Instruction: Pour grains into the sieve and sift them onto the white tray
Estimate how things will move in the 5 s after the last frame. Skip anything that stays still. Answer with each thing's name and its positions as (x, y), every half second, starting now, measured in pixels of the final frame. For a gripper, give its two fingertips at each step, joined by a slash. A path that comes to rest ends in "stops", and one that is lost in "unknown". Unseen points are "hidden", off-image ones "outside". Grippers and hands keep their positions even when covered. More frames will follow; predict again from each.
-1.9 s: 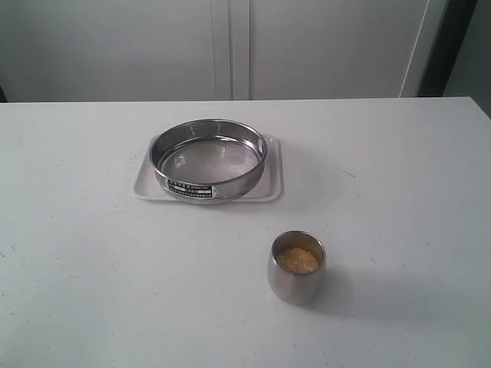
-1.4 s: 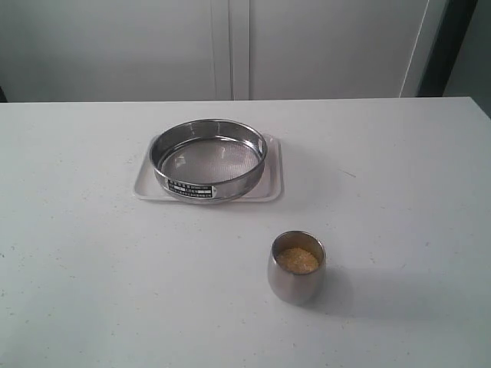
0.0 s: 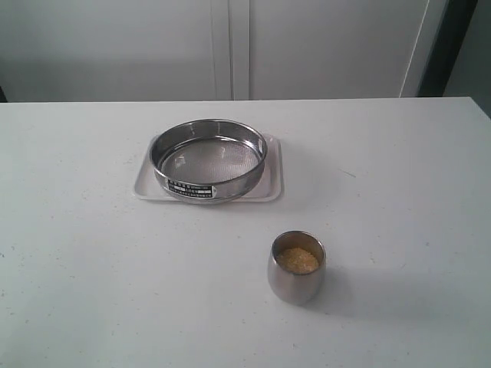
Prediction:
robot's right gripper: outside outside outside (445, 150)/(445, 150) (374, 224)/(374, 224) (349, 270)/(349, 270) (325, 291)/(365, 256) (302, 302)/(346, 255) (290, 302)/(332, 256) (276, 299)/(314, 250) (266, 287)/(301, 239)

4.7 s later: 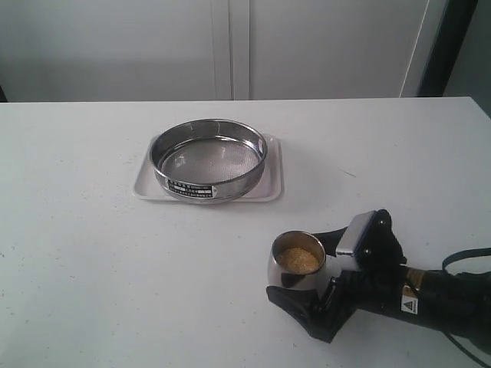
small steel cup: (296, 268) (296, 268) (297, 267) (298, 265) (299, 260) (302, 237) (308, 179) (308, 145) (303, 127) (276, 92) (259, 78)
robot's right gripper: (268, 290)/(304, 241) (264, 291)/(298, 243) (263, 289)/(296, 240) (267, 283)/(291, 246) (267, 281)/(292, 246) (266, 250)/(294, 217) (271, 190)/(304, 162) (267, 167)/(300, 138) (264, 143)/(298, 117) (231, 123)/(270, 94) (217, 89)/(260, 61)

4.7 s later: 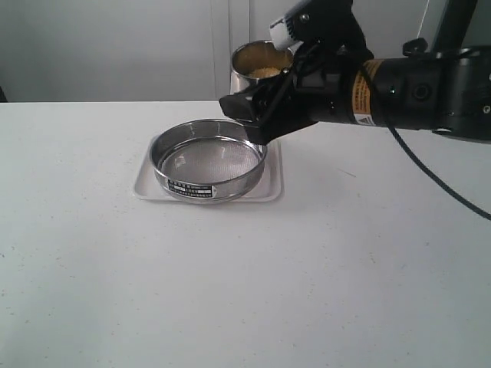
small steel cup: (262, 77) (257, 78) (252, 79) (261, 74) (239, 81) (233, 88) (228, 96) (223, 103) (230, 112) (238, 112) (249, 112)
robot's right gripper: (222, 101)/(263, 71) (217, 93)/(259, 66) (223, 96)/(263, 73) (234, 92)/(276, 74) (220, 99)/(258, 72) (232, 131)/(259, 98) (234, 139)/(253, 103) (234, 128)/(243, 86) (232, 131)/(234, 89) (242, 132)/(245, 90) (256, 134)/(259, 91)

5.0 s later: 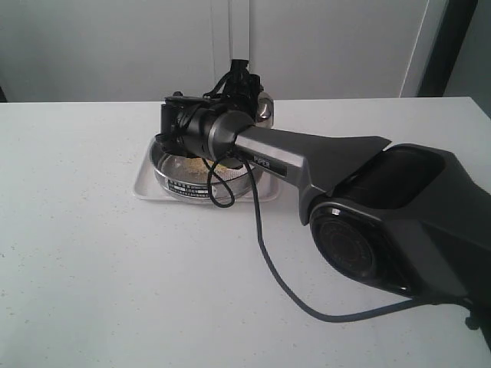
small steel cup: (249, 112) (252, 107) (239, 101) (238, 100) (240, 100) (243, 100) (247, 100) (247, 95) (249, 90) (245, 106) (236, 124)
robot's right gripper: (256, 134)/(259, 91) (258, 123)/(259, 80) (243, 117)/(238, 74) (245, 117)/(237, 75) (250, 118)/(238, 76) (259, 122)/(245, 80) (256, 123)/(247, 79) (257, 116)/(238, 76) (267, 105)/(242, 68) (261, 117)/(241, 77) (243, 155)/(253, 113)

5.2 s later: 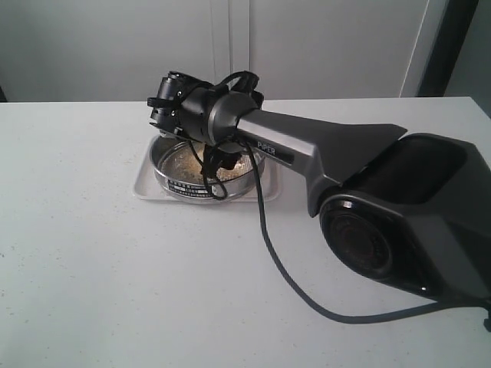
small steel cup: (231, 125) (226, 122) (223, 118) (273, 103) (342, 108) (342, 120) (336, 117) (343, 133) (369, 144) (388, 147) (382, 156)
robot's right gripper: (236, 153)/(254, 113) (208, 146)/(240, 115) (196, 137)/(235, 114) (241, 110)/(285, 93) (318, 120)/(366, 109) (311, 130)/(358, 120) (300, 114)/(346, 103) (324, 145)/(367, 139) (350, 144)/(392, 144) (357, 139)/(397, 140) (352, 157)/(391, 156)

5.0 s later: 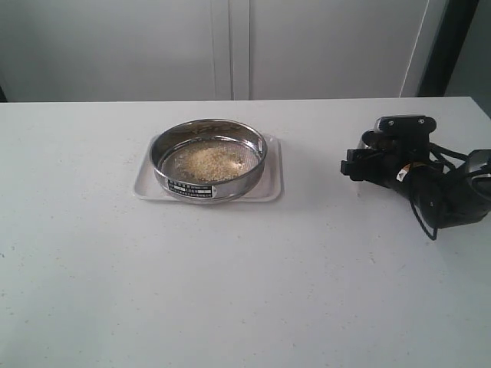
robot's right gripper: (352, 157)/(391, 156) (357, 155)/(397, 157) (361, 154)/(401, 157) (358, 151)/(404, 155) (360, 139)/(406, 143) (373, 94)/(413, 97) (396, 90)/(396, 90) (410, 89)/(410, 89) (440, 90)/(440, 90) (466, 132)/(467, 132) (475, 163)/(475, 163)

